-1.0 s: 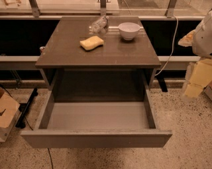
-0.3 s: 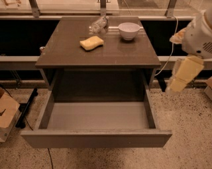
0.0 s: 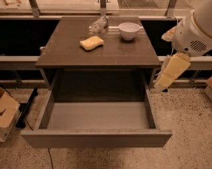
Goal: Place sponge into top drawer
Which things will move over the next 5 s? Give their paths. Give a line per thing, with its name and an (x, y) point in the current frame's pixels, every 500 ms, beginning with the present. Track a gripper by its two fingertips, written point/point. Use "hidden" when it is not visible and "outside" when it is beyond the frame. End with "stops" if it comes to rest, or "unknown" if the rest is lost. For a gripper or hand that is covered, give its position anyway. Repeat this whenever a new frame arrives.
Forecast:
yellow and green sponge: (92, 43) (92, 43) (92, 43) (92, 43) (92, 43) (92, 43) (92, 43) (92, 43) (92, 43) (92, 41) (94, 35)
robot gripper: (158, 88)/(163, 38) (148, 84)/(156, 37) (138, 80)/(150, 35) (122, 72)/(138, 31) (111, 66)/(129, 28) (104, 60)/(121, 26) (95, 56)/(112, 25) (85, 55)/(100, 25) (77, 53)/(92, 26) (77, 51)/(90, 28) (79, 50)/(92, 30)

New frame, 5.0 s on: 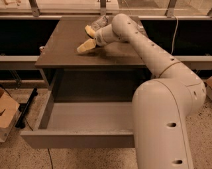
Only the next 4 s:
yellow and green sponge: (94, 35) (92, 36) (91, 34) (93, 36) (100, 47) (107, 62) (113, 87) (115, 97) (115, 102)
robot gripper: (79, 50)/(92, 30) (85, 45)/(92, 33) (88, 40)/(92, 33) (91, 41)/(95, 36) (99, 53)/(102, 47) (106, 70)/(109, 62) (114, 94)/(116, 86) (114, 103)/(116, 97) (114, 107)/(115, 101)

